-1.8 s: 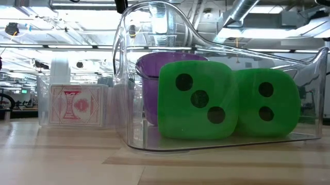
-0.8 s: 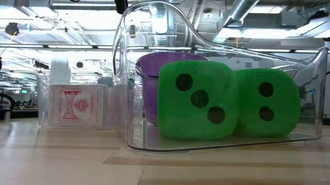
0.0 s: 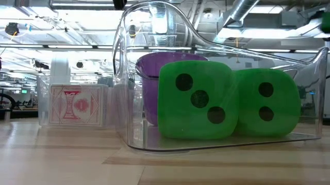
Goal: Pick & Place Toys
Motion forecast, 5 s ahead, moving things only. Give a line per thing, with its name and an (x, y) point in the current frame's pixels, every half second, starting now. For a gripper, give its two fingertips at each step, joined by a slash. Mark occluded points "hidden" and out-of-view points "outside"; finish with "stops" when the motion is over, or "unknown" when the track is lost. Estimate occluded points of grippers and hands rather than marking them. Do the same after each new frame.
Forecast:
small green toy: (327, 23) (260, 24) (223, 44) hidden hidden hidden hidden hidden hidden hidden hidden
robot's left gripper: outside outside outside outside outside outside outside outside (129, 12)/(129, 3) (112, 17)/(112, 16) (82, 18)/(82, 18)
robot's right gripper: outside (257, 26)/(265, 31) (220, 44)/(226, 48) (214, 70)/(217, 73) (221, 93)/(223, 96) (219, 93)/(221, 96) (217, 92)/(219, 95) (215, 85)/(219, 90) (229, 40)/(233, 48) (232, 26)/(237, 35) (235, 25)/(240, 34)

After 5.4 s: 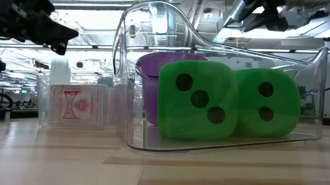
robot's left gripper: (79, 34)/(79, 34) (86, 41)/(86, 41) (86, 41)/(86, 41) (87, 51)/(87, 50) (88, 61)/(88, 60) (95, 58)/(95, 58) stops
robot's right gripper: (239, 22)/(244, 31) (244, 15)/(249, 24) (247, 10)/(251, 19) (205, 10)/(208, 19) (171, 3)/(172, 11) (174, 3)/(174, 6) outside (248, 32)/(248, 32) (260, 45)/(260, 45) (264, 42)/(264, 42) (263, 43)/(263, 43)

